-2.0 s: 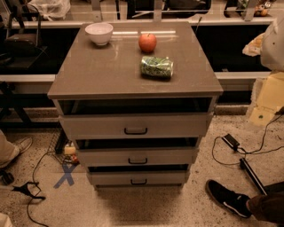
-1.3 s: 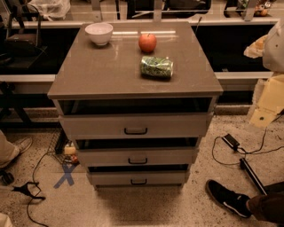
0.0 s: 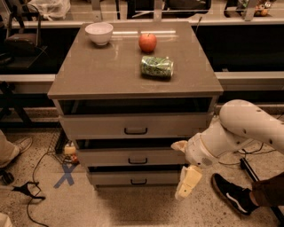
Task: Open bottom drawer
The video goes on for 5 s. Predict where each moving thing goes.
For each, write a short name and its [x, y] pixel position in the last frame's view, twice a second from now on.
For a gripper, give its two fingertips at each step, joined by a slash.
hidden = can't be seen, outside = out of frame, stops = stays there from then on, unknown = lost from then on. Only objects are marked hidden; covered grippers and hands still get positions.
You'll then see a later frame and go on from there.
white gripper with yellow fingers: [172, 146]/[178, 198] [169, 154]/[174, 204] [166, 162]/[170, 209] [162, 171]/[164, 215] [158, 179]/[157, 220] [157, 178]/[157, 219] [157, 176]/[156, 214] [157, 176]/[156, 213] [157, 173]/[158, 210] [155, 170]/[156, 207] [153, 168]/[154, 204]

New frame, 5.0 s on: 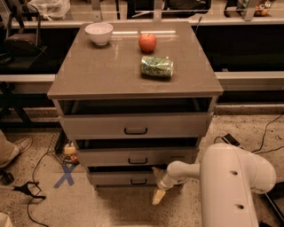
grey drawer with black handle: [138, 175] [138, 175] [138, 175] [138, 177] [138, 180] stops
white gripper with yellow fingers: [153, 168]/[154, 204] [153, 167]/[153, 199] [153, 167]/[152, 194] [157, 170]/[155, 185] [158, 175]/[157, 188] [158, 178]/[157, 192] [158, 178]/[157, 192] [159, 176]/[157, 193] [164, 172]/[162, 199] [168, 171]/[167, 202] [170, 176]/[170, 196]

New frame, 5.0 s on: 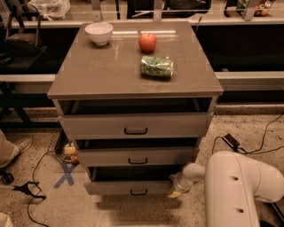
grey drawer with black handle: [138, 180] [138, 183] [138, 186] [138, 188] [138, 189] [138, 189] [138, 189] [138, 193] [138, 196] stops
white gripper with yellow fingers: [170, 176]/[170, 196] [170, 181]/[170, 196] [172, 187]/[172, 202] [173, 190]/[172, 205] [173, 193]/[173, 208] [174, 193]/[173, 210] [175, 192]/[174, 217] [179, 198]/[177, 218] [180, 204]/[179, 219] stops

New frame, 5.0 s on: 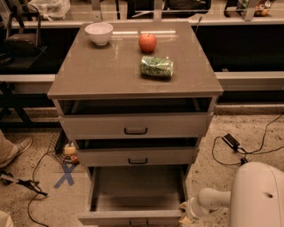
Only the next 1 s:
white gripper with yellow fingers: [180, 206]/[179, 221] [180, 201]/[179, 224] [181, 185]/[183, 225]

